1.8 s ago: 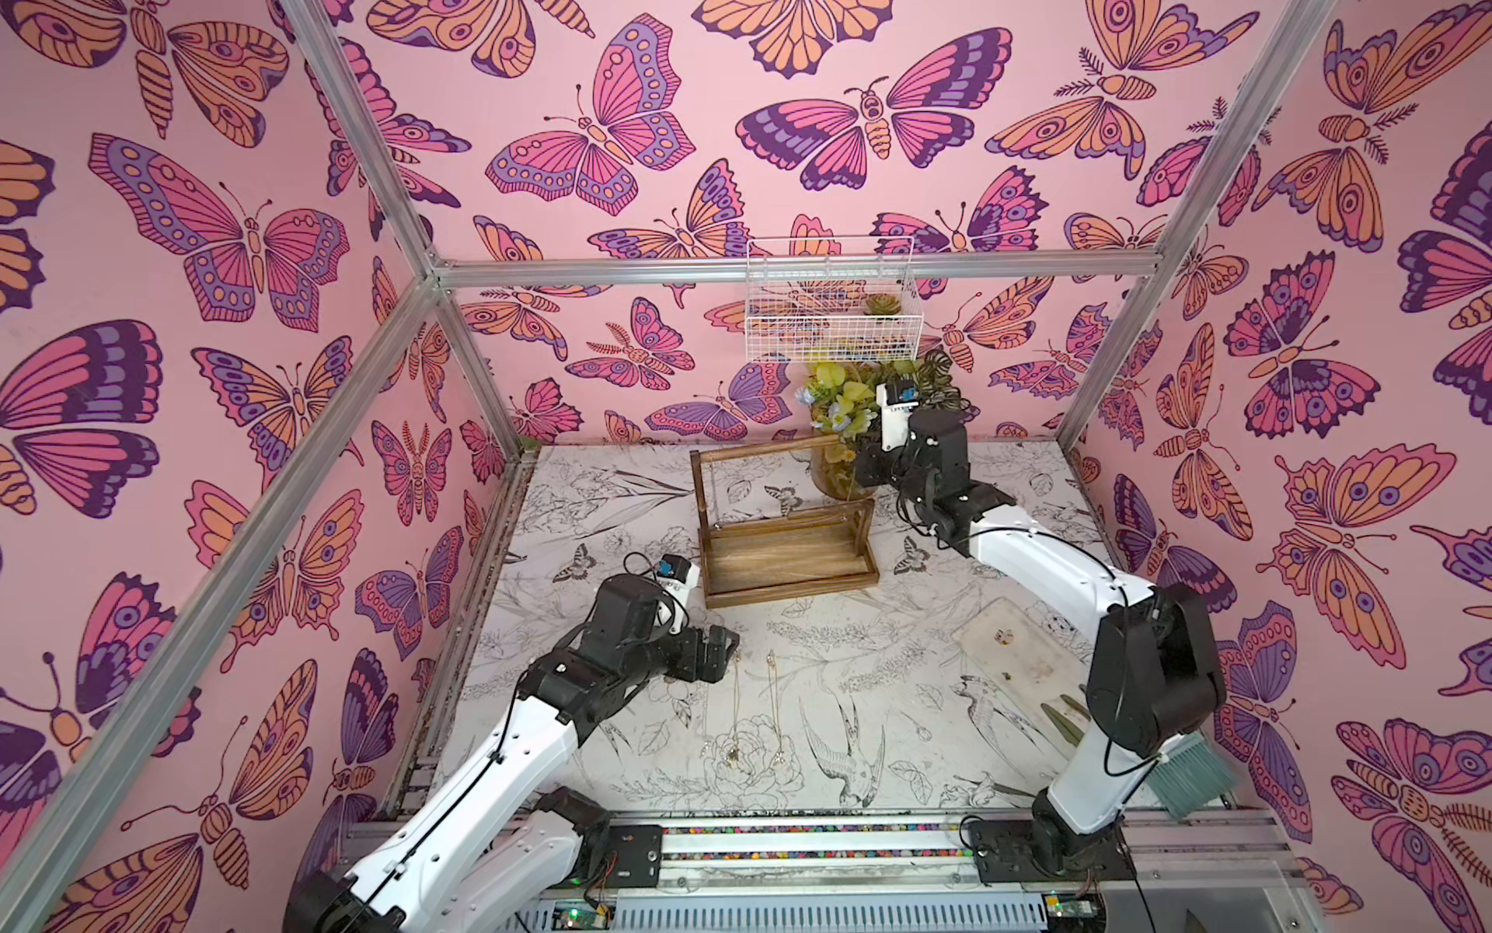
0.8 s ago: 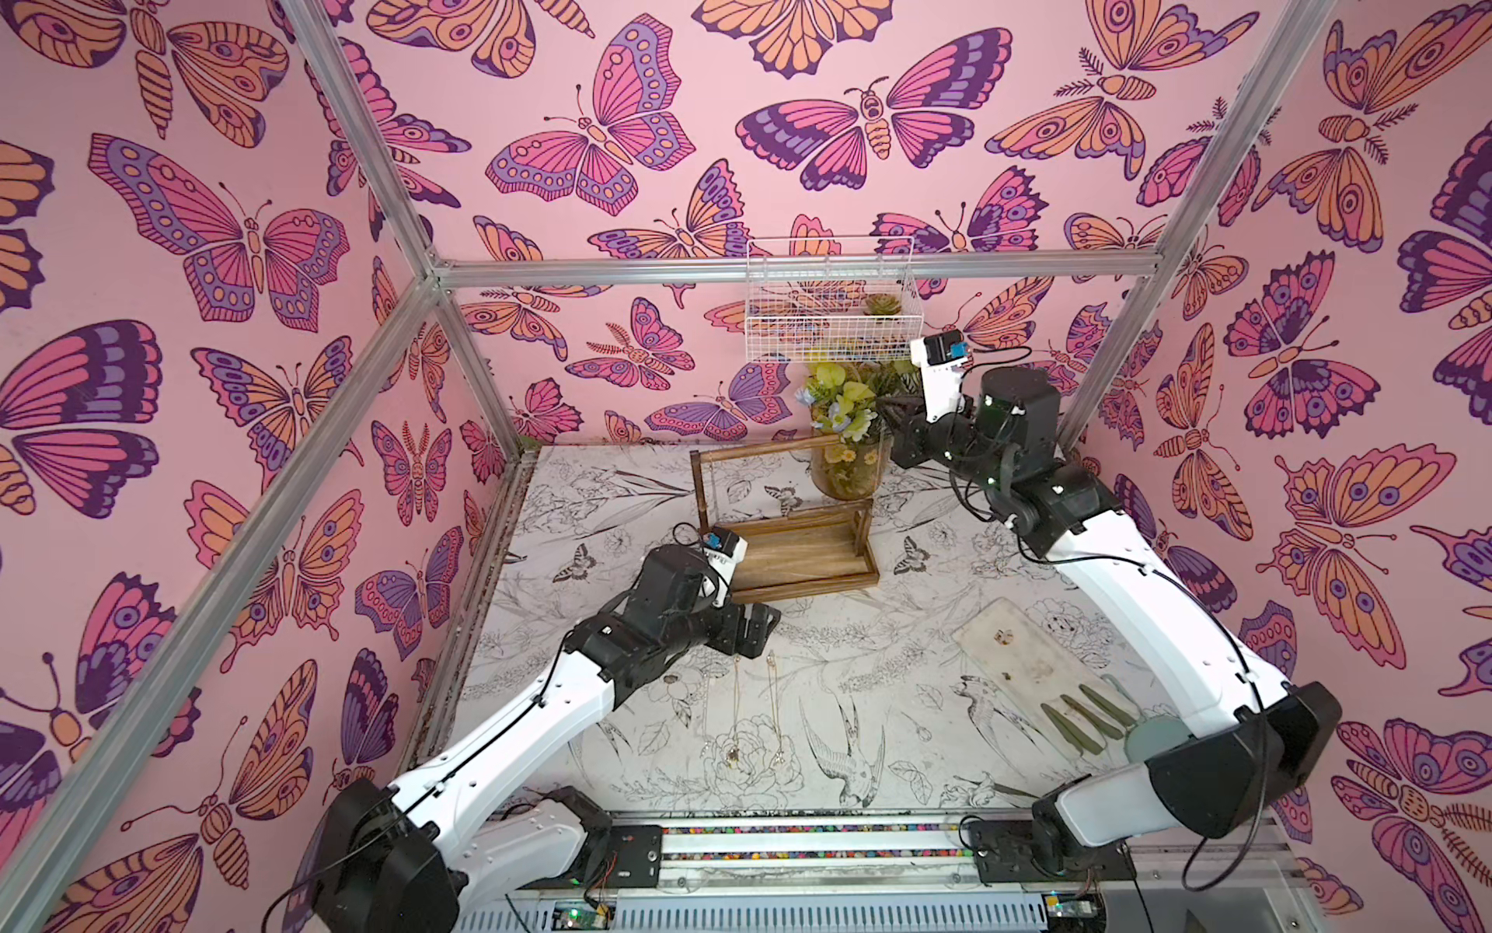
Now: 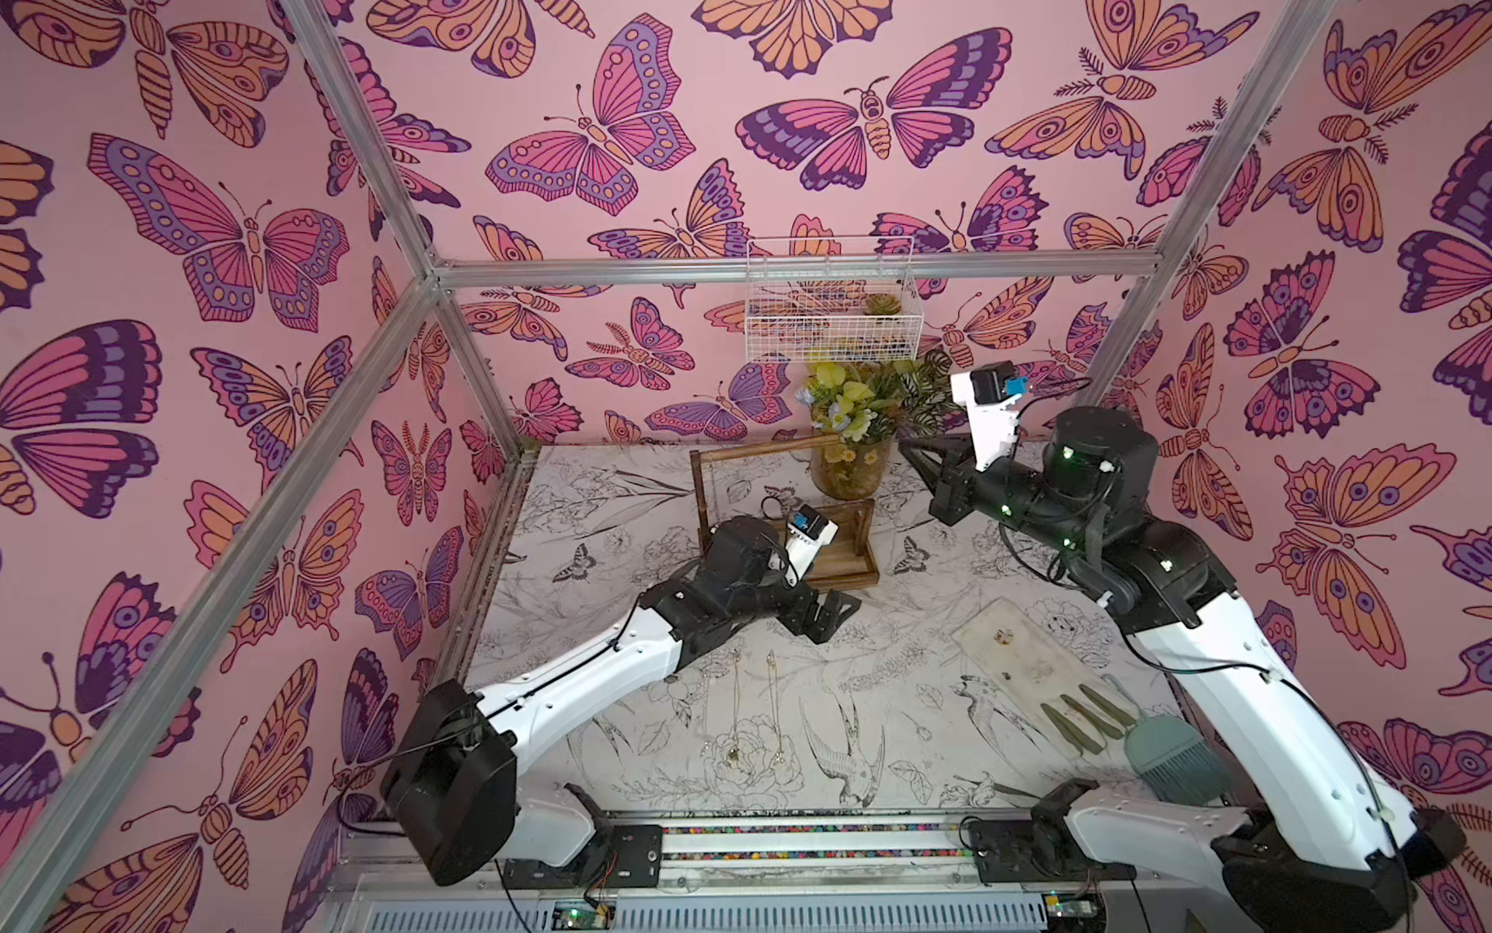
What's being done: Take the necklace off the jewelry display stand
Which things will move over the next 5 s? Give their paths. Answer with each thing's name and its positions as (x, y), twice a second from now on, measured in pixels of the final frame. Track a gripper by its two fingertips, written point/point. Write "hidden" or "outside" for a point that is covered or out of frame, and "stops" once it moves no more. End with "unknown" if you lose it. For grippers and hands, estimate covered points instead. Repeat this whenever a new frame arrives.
thin silver chain necklace: (895, 520) (898, 552) (901, 572) (902, 575) (901, 569) (901, 561) (902, 556) (902, 555) (894, 576) (877, 620) (861, 662)
robot's left gripper: (814, 568)/(859, 605) (854, 574)/(895, 623) (880, 576)/(919, 632) (890, 585)/(913, 619) (898, 584)/(917, 613) (900, 586)/(915, 609) (902, 590)/(912, 605) (906, 595)/(909, 599) (898, 614)/(900, 617) (878, 665)/(880, 666) (864, 717)/(865, 718)
robot's right gripper: (899, 443)/(901, 442) (914, 485)/(916, 484) (904, 507)/(905, 506) (904, 506)/(905, 505) (906, 498)/(907, 496) (906, 492)/(908, 491) (908, 489)/(910, 487) (908, 489)/(910, 488) (900, 507)/(902, 506) (876, 555)/(878, 554) (863, 596)/(864, 596)

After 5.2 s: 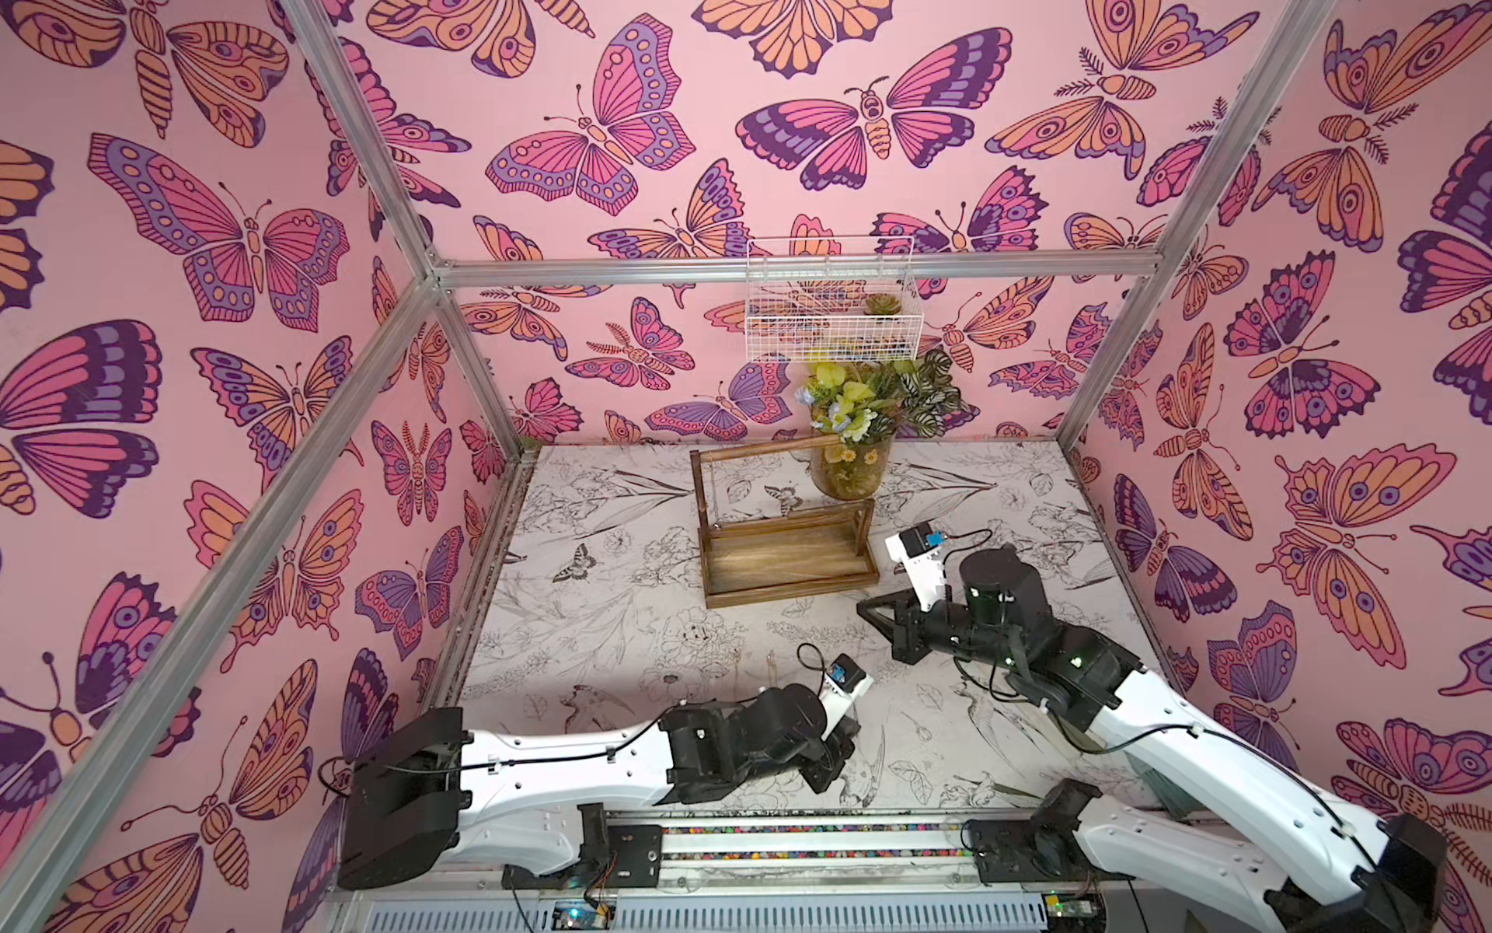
thin silver chain necklace: (856, 676) (832, 698) (818, 708) stops
robot's left gripper: (856, 727)/(858, 728) (830, 746)/(831, 747) (818, 755)/(819, 755) (812, 761)/(814, 762) stops
robot's right gripper: (857, 609)/(859, 608) (830, 638)/(831, 638) (809, 641)/(810, 640) (802, 647)/(803, 646) (799, 654)/(801, 654) (800, 651)/(802, 651) (800, 654)/(801, 654) (802, 657)/(805, 656) (794, 655)/(813, 646) stops

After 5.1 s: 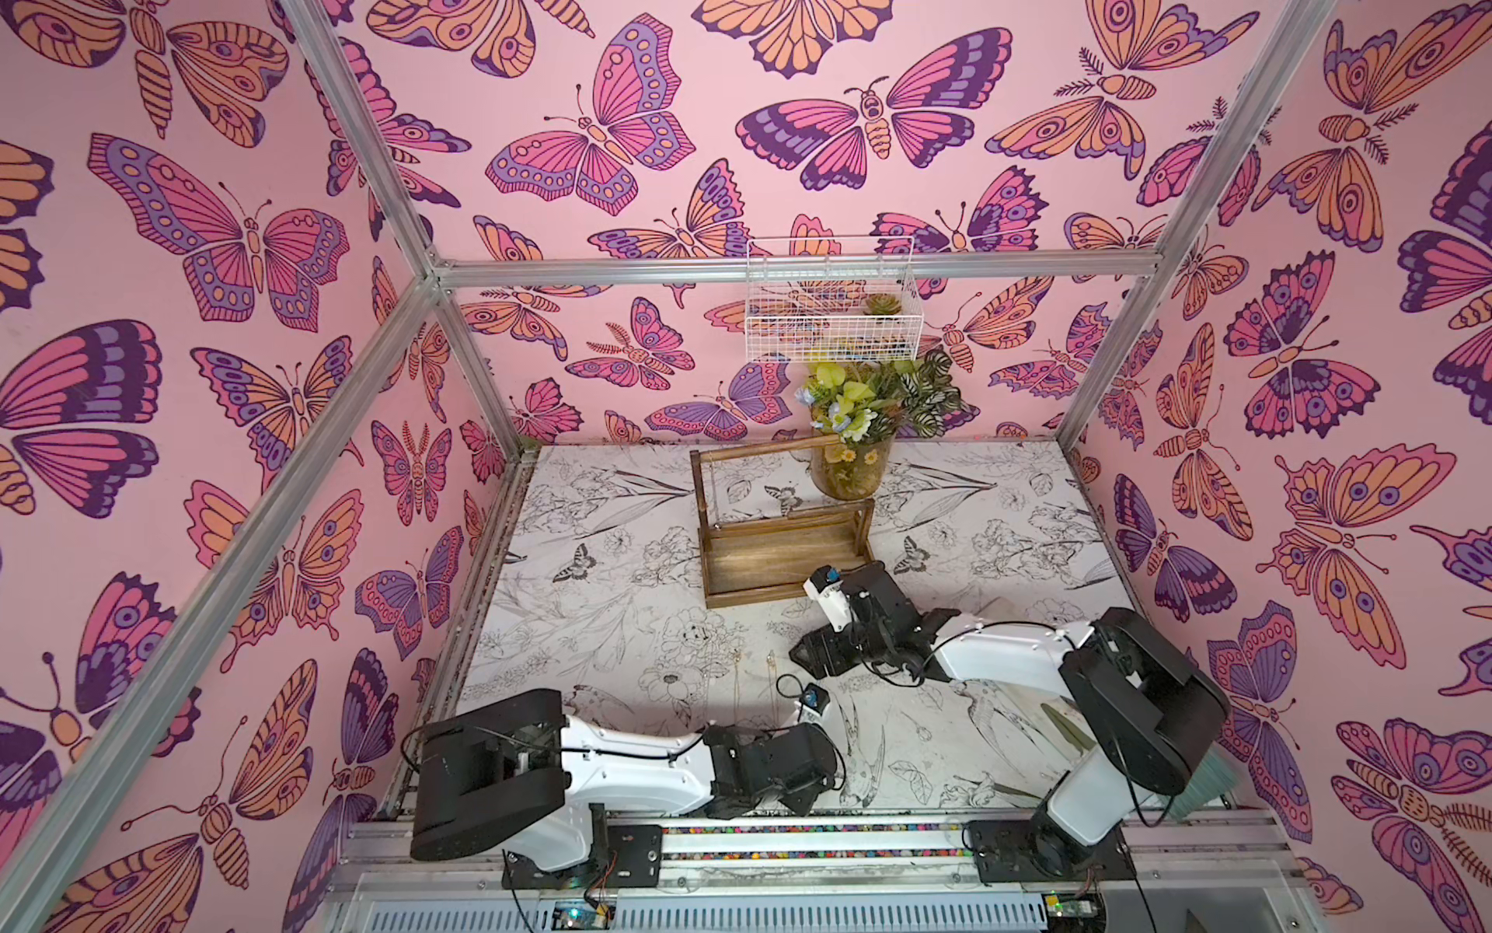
fine pale chain necklace: (725, 494) (725, 494) (725, 494) (725, 494) (725, 494) (725, 494) (725, 494) (725, 494) (738, 495) (769, 497) (801, 498)
robot's left gripper: (802, 758)/(818, 769) (800, 732)/(840, 761) (772, 669)/(833, 704) (681, 631)/(746, 647) (641, 623)/(707, 626) (633, 622)/(698, 621) (633, 623)/(698, 621) (633, 624)/(698, 623) (634, 627)/(698, 626) (638, 630)/(702, 630) (648, 629)/(710, 629)
robot's right gripper: (792, 656)/(822, 641) (797, 643)/(828, 628) (795, 564)/(832, 550) (751, 520)/(782, 508) (719, 500)/(747, 486) (705, 489)/(729, 479) (701, 477)/(717, 470) (706, 473)/(710, 471) (712, 472)/(713, 472) (742, 463)/(743, 462) (789, 455)/(790, 454)

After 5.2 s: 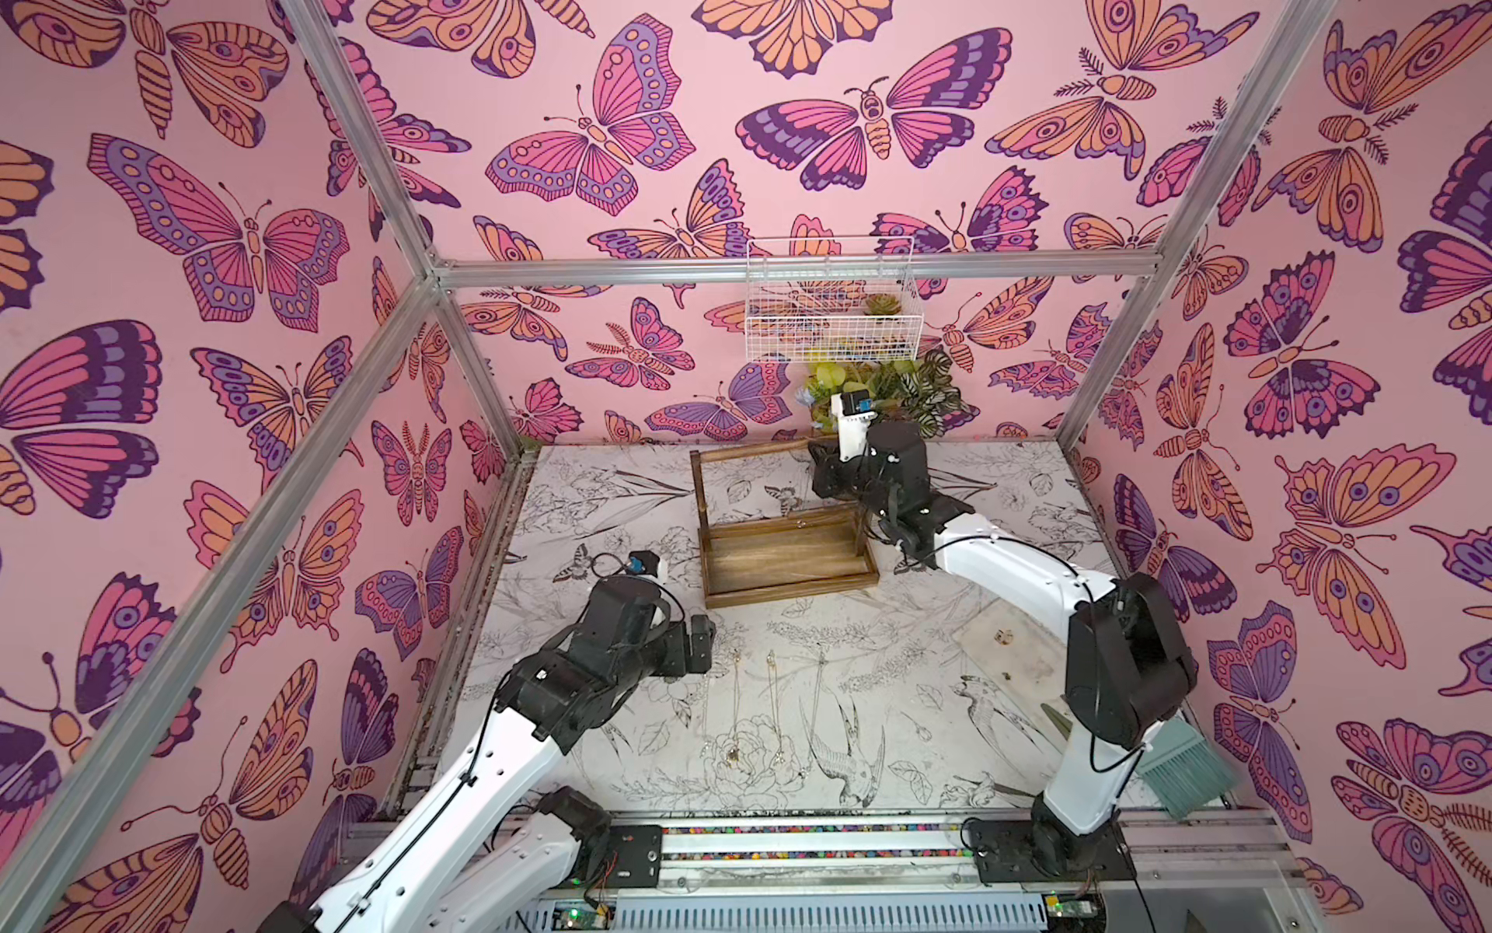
fine pale chain necklace: (814, 499) (847, 498) (869, 491) (875, 479) (879, 487) (879, 522) (880, 556) (882, 566) (886, 561) stops
robot's left gripper: (651, 628)/(712, 628) (660, 623)/(722, 625) (683, 617)/(744, 623) (715, 607)/(774, 619) (763, 585)/(818, 607) (807, 565)/(858, 597) (829, 565)/(875, 602) (855, 566)/(896, 610) (875, 574)/(897, 603) (883, 574)/(900, 597) (886, 578)/(895, 591)
robot's right gripper: (809, 445)/(810, 445) (848, 439)/(850, 439) (868, 425)/(869, 425) (876, 397)/(878, 397) (881, 406)/(882, 406) (882, 451)/(884, 450) (877, 490)/(878, 489) (885, 497)/(886, 496) (891, 495)/(893, 494) stops

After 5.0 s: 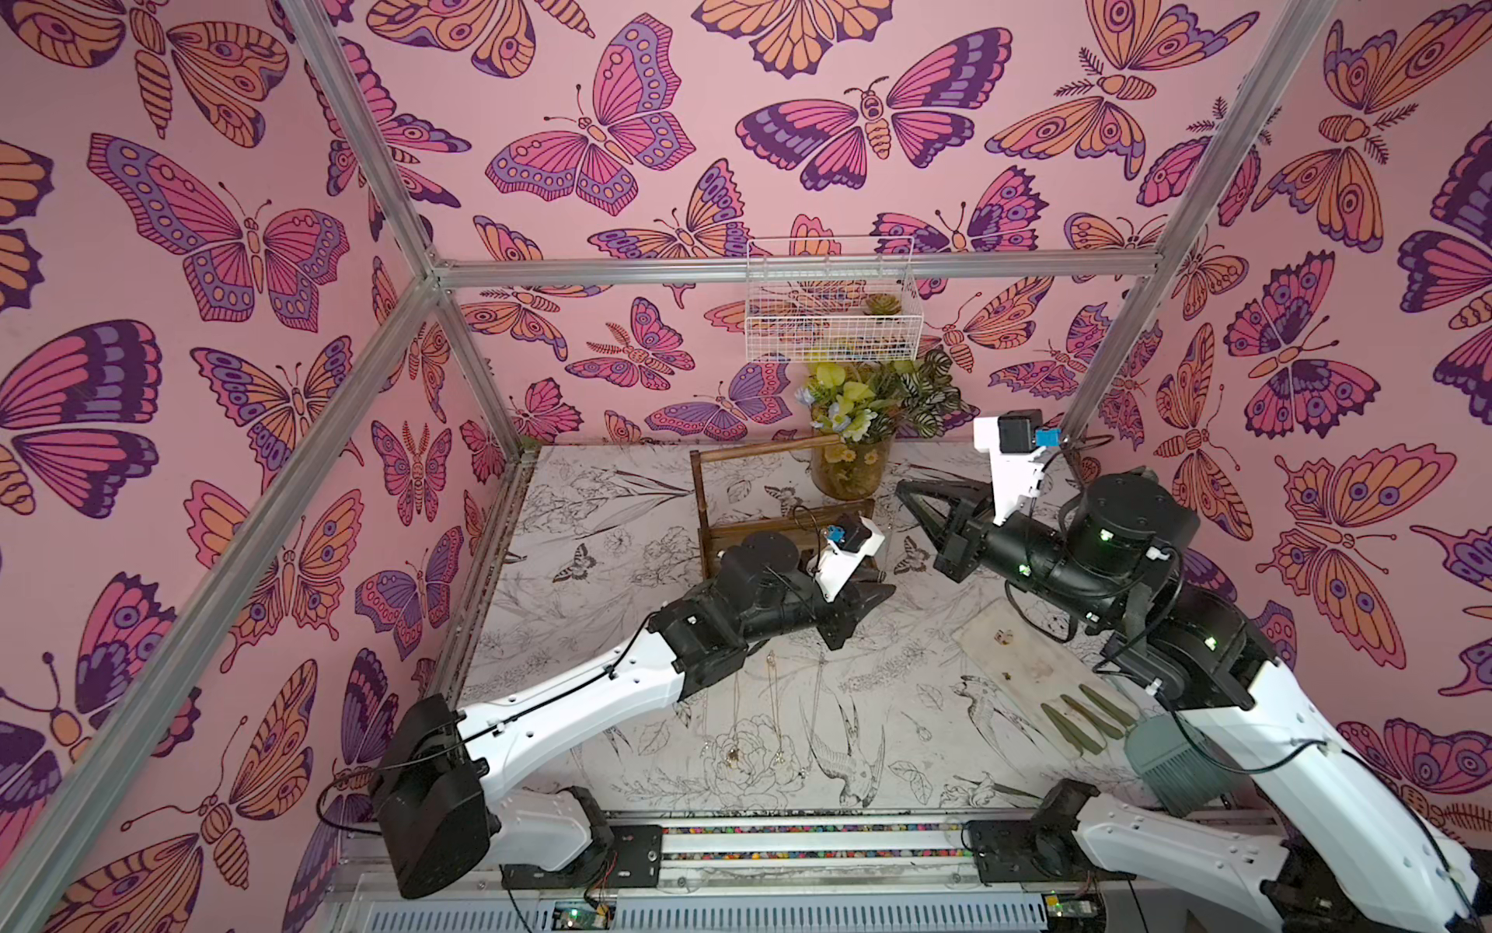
fine pale chain necklace: (891, 555) (891, 555) (882, 565) (868, 599) (863, 639) (858, 668) (853, 697) (850, 707) (854, 713) stops
robot's left gripper: (886, 578)/(895, 591) (888, 582)/(890, 584) (885, 588)/(886, 589) (866, 636)/(867, 637) (864, 686)/(865, 687) (858, 727)/(859, 728) (850, 741)/(852, 742) (841, 753)/(842, 754) (851, 761)/(852, 762) stops
robot's right gripper: (897, 486)/(899, 486) (897, 487)/(898, 486) (892, 491)/(894, 490) (868, 543)/(869, 542) (863, 588)/(865, 587) (861, 620)/(863, 619) (850, 640)/(851, 640) (841, 647)/(843, 647) (856, 652)/(858, 652) stops

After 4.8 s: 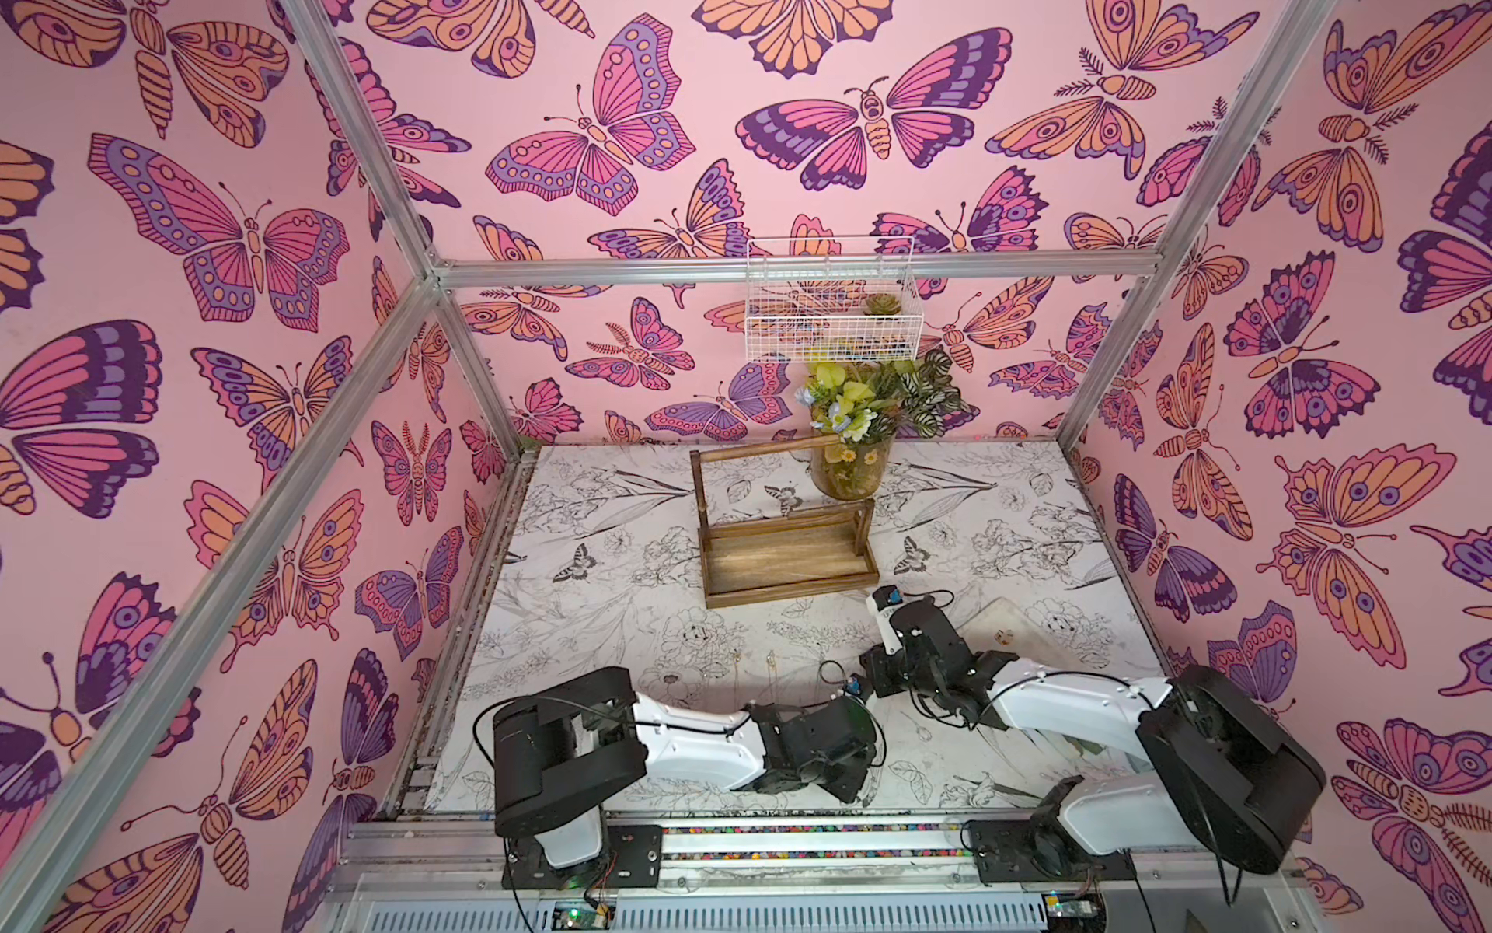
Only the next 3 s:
robot's left gripper: (858, 765)/(859, 766) (856, 764)/(857, 765) (842, 751)/(865, 765) (814, 696)/(871, 735) (713, 603)/(775, 628) (616, 588)/(677, 594) (581, 578)/(641, 576)
robot's right gripper: (861, 661)/(862, 661) (854, 665)/(868, 661) (855, 658)/(873, 653) (860, 633)/(909, 616) (908, 592)/(964, 582) (952, 583)/(1012, 581) (973, 578)/(1033, 580)

